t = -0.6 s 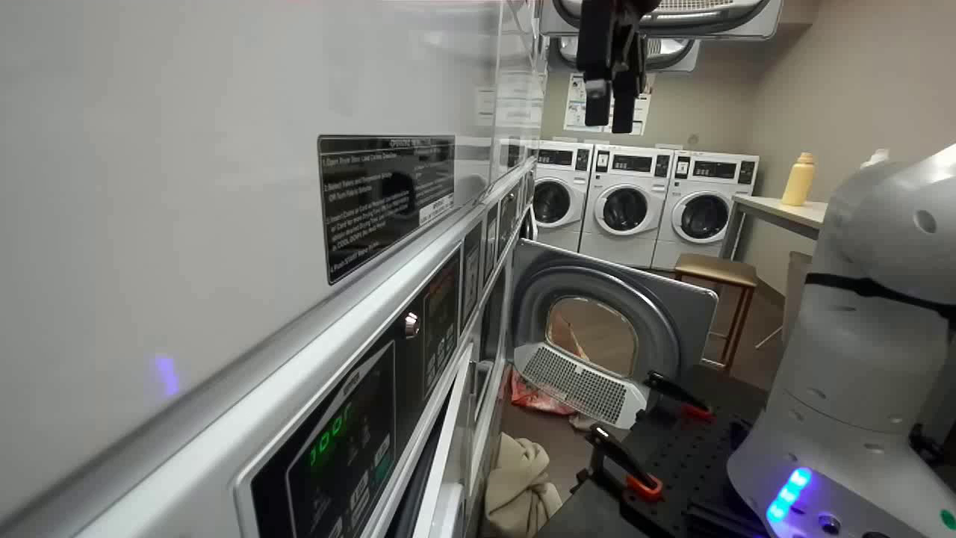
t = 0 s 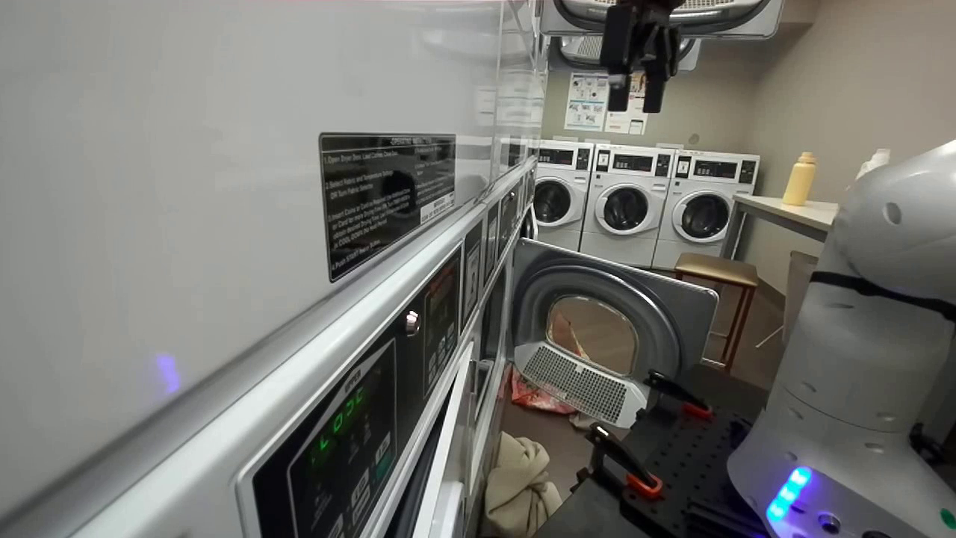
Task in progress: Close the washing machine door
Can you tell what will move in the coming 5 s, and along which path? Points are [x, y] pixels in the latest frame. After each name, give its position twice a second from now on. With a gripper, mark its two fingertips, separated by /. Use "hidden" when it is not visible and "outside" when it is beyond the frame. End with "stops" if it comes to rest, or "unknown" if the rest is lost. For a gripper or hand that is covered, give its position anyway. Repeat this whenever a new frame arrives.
gripper: [646, 114]/[616, 112] [763, 66]/[721, 62] outside outside outside outside outside outside [832, 2]/outside [834, 7]/[793, 2] [850, 8]/[808, 3]

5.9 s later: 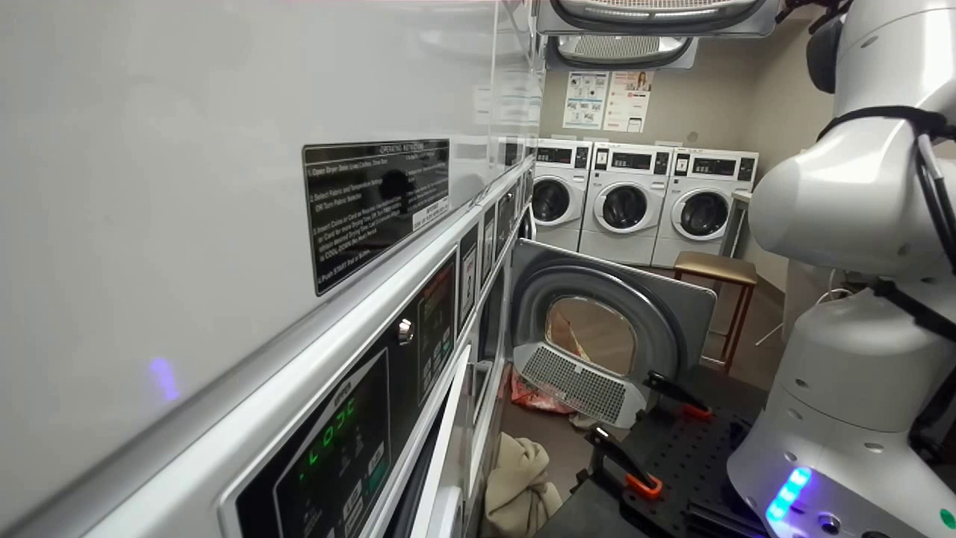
gripper: [810, 30]/[780, 21] [779, 33]/[753, 23] [771, 37]/[747, 29] [769, 37]/[747, 30] [759, 40]/[745, 33] [751, 9]/[741, 2] outside outside [793, 12]/[767, 4] [764, 35]/[746, 24] [758, 44]/[747, 33]

